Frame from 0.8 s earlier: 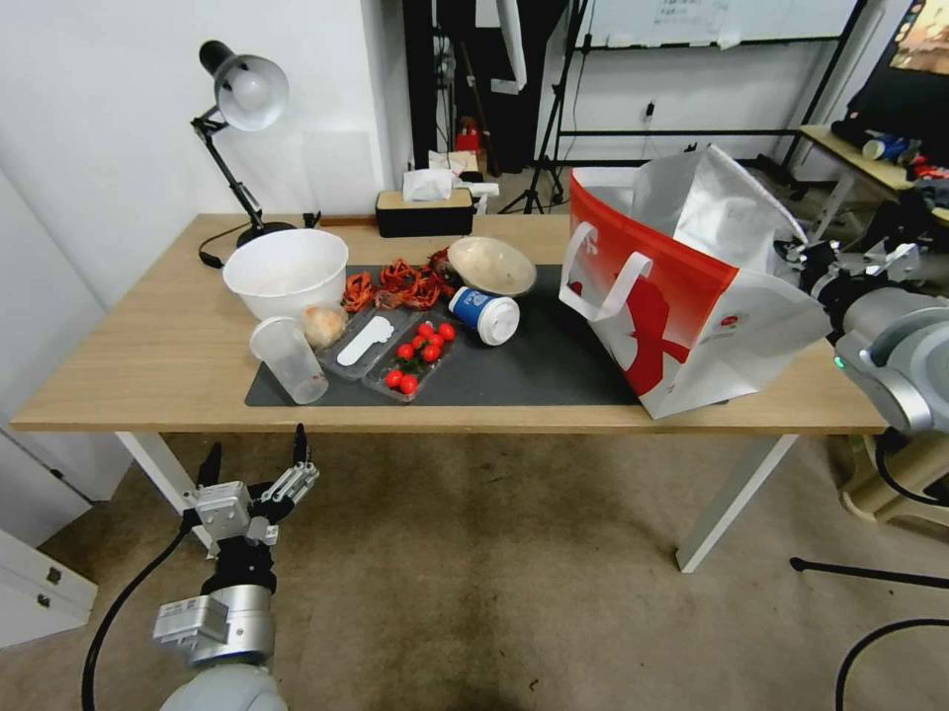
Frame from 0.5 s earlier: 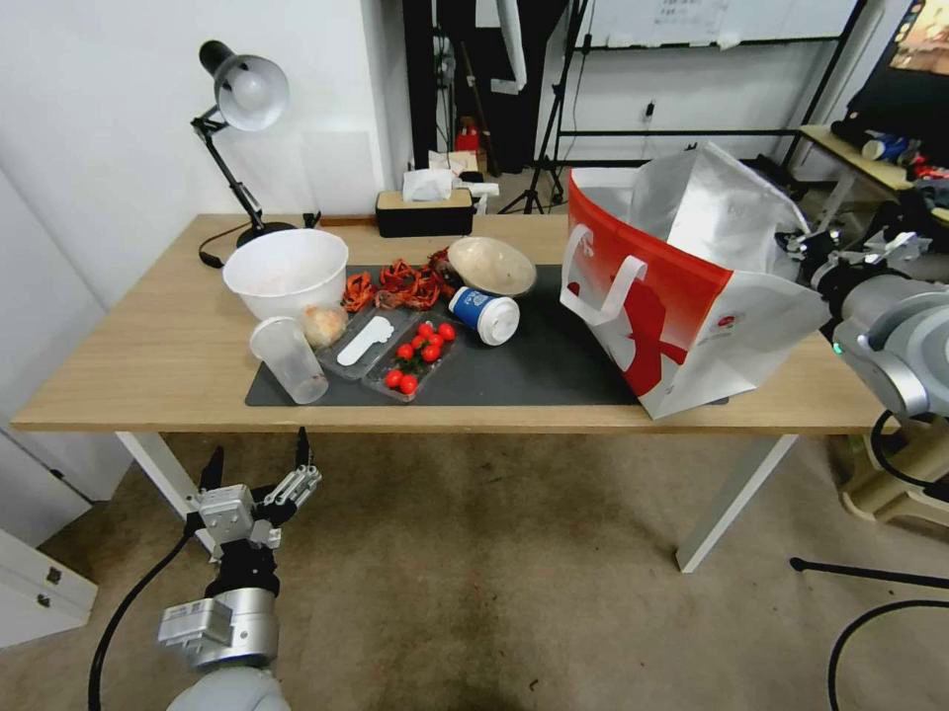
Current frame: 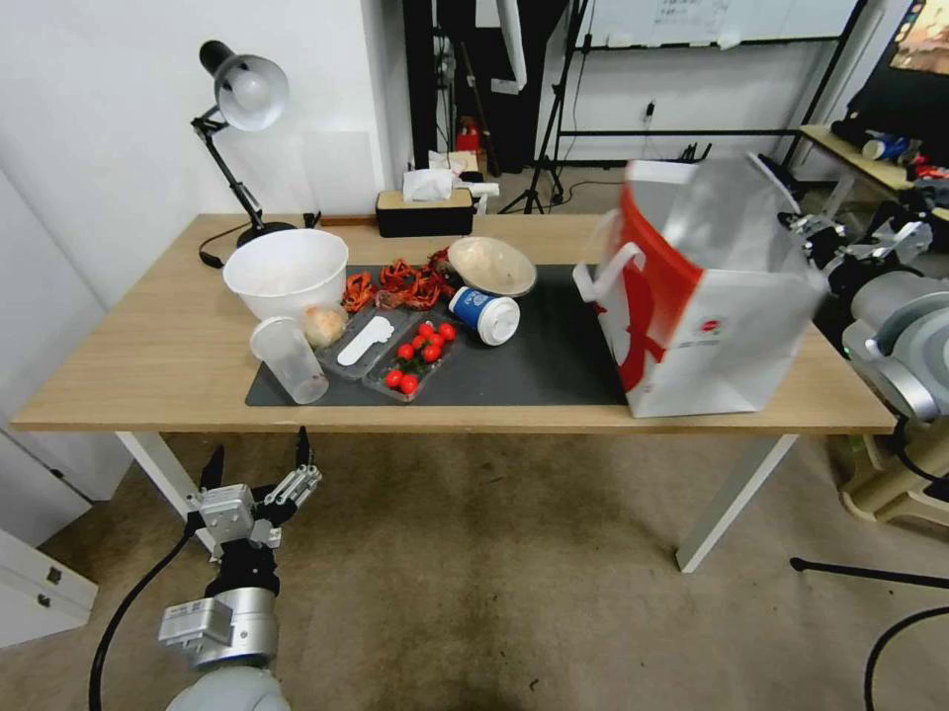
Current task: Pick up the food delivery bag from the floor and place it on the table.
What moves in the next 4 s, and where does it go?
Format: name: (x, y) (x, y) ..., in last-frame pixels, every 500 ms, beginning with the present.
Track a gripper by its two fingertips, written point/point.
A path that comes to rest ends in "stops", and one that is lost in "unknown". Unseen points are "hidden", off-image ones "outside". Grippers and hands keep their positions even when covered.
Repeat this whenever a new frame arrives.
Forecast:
robot's left gripper: (225, 446)/(304, 428) (223, 445)/(303, 427) (222, 440)/(302, 421) (235, 426)/(317, 415) (258, 437)/(338, 429) (266, 446)/(343, 441) (263, 453)/(339, 447) stops
robot's right gripper: (792, 235)/(783, 217) (863, 213)/(808, 184) (887, 166)/(795, 170) (853, 222)/(760, 232) (802, 363)/(713, 374) (752, 439)/(678, 443) (734, 436)/(664, 440) stops

